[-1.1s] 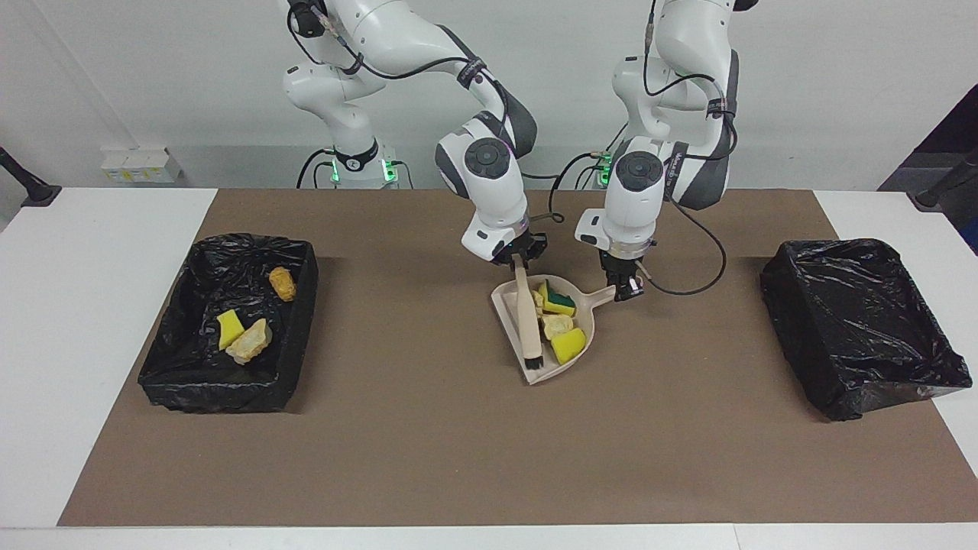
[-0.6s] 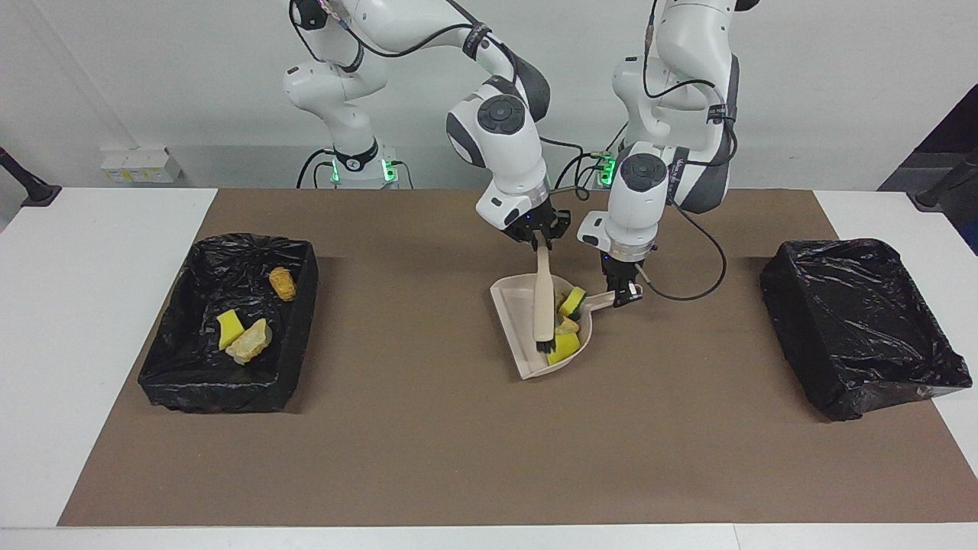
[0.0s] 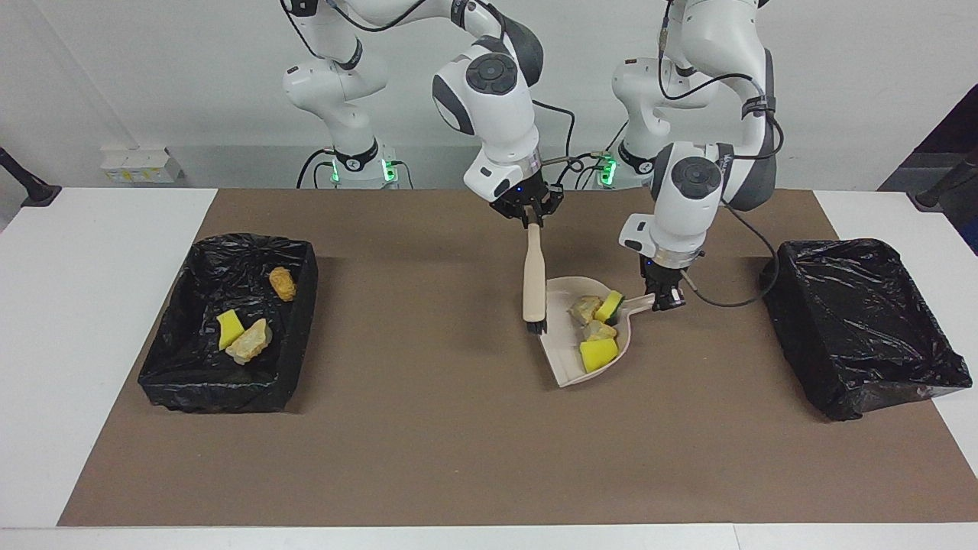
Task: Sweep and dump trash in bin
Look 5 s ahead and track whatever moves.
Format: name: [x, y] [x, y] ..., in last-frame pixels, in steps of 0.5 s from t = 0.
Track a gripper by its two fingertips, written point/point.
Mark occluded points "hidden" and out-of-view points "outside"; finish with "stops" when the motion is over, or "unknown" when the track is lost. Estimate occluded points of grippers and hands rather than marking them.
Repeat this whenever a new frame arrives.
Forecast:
beige hand brush: [535, 273] [545, 228] stops
beige dustpan: [585, 327] [668, 325] [750, 304] [842, 281] [882, 283] [915, 273] [939, 250] [890, 259] [749, 307] [640, 349] [588, 365]
yellow sponge: [597, 353] [691, 356] [772, 336] [862, 313] [894, 315] [891, 331] [882, 341] stops
yellow-green sponge: [610, 307] [702, 303] [786, 285] [883, 265] [919, 276] [914, 306] [902, 325] stops
tan crumpled scrap: [584, 309] [671, 307] [753, 287] [848, 267] [887, 269] [878, 284] [856, 295] stops
tan crumpled scrap: [599, 330] [691, 330] [772, 311] [865, 289] [885, 294] [864, 309] [847, 316] stops
robot's left gripper: [649, 297]/[656, 309] [745, 293]/[755, 305] [847, 281]/[856, 294] [941, 249]/[951, 262] outside outside outside outside [827, 247]/[840, 259] [679, 283]/[693, 292] [589, 291]/[603, 294]
robot's right gripper: [528, 226]/[540, 225] [537, 186]/[548, 186] [543, 186]/[553, 185] [536, 197]/[545, 196] [533, 200]/[559, 199] [513, 202]/[555, 201] [388, 197]/[437, 200] [287, 199]/[340, 205] [266, 200]/[319, 206] stops

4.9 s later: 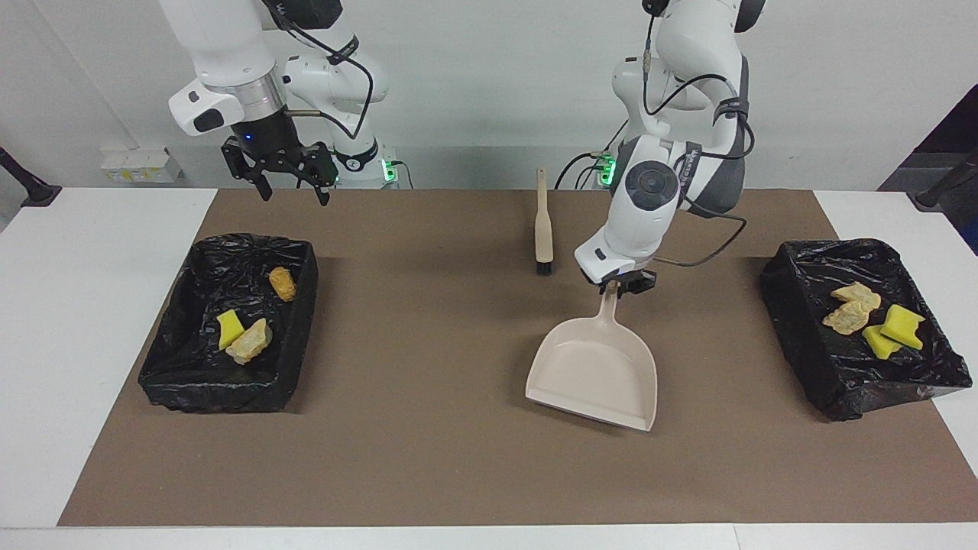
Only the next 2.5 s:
beige dustpan: [594, 367] [556, 359] stops
robot's left gripper: [603, 292]/[618, 295] [538, 289]/[552, 290] [544, 294]/[584, 290] [656, 318]/[701, 314] [730, 270]/[781, 272] [745, 213]/[799, 217]

